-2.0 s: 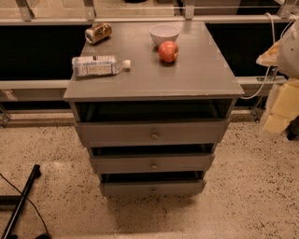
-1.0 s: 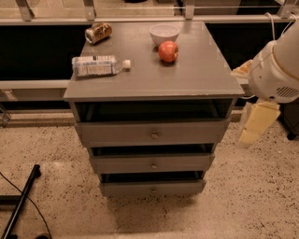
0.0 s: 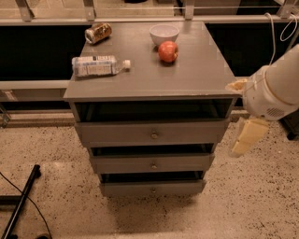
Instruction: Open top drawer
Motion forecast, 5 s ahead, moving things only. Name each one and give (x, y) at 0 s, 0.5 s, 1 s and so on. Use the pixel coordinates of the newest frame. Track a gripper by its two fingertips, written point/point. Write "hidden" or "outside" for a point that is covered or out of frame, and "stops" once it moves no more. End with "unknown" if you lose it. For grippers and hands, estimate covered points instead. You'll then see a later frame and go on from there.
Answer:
robot gripper with yellow fingers: (226, 88)/(232, 155) (217, 100)/(224, 162) (213, 105)/(221, 165) (199, 108)/(204, 160) (194, 109)/(199, 159) (195, 110)/(203, 159) (198, 110)/(211, 156) (203, 110)/(214, 153) (203, 112)/(211, 148) (203, 113)/(208, 142) (203, 115)/(205, 135)

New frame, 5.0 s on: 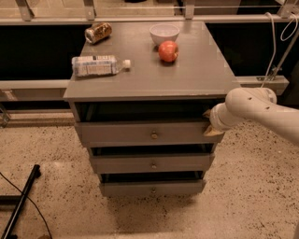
grey top drawer: (152, 122) (153, 125) (153, 127) (153, 128) (153, 130) (153, 130) (153, 130) (153, 132) (154, 134) stops
robot gripper with yellow fingers: (203, 115)/(205, 135) (204, 119)/(205, 140) (203, 122)/(203, 147) (200, 125)/(201, 154) (199, 126)/(204, 168) (198, 121)/(204, 168) (193, 126)/(197, 161) (193, 131)/(197, 165) (192, 135)/(198, 169) (199, 140)/(207, 186) (206, 144)/(216, 204)

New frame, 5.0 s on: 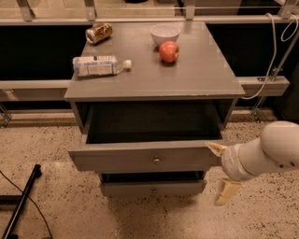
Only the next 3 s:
grey top drawer: (154, 136) (154, 136) (154, 136) (154, 137) (154, 139) (155, 143) (156, 152)
robot gripper with yellow fingers: (206, 144)/(216, 204) (199, 137)/(212, 194) (192, 132)/(206, 182) (189, 140)/(197, 178) (187, 144)/(195, 181) (189, 151)/(197, 188) (196, 168)/(204, 201)

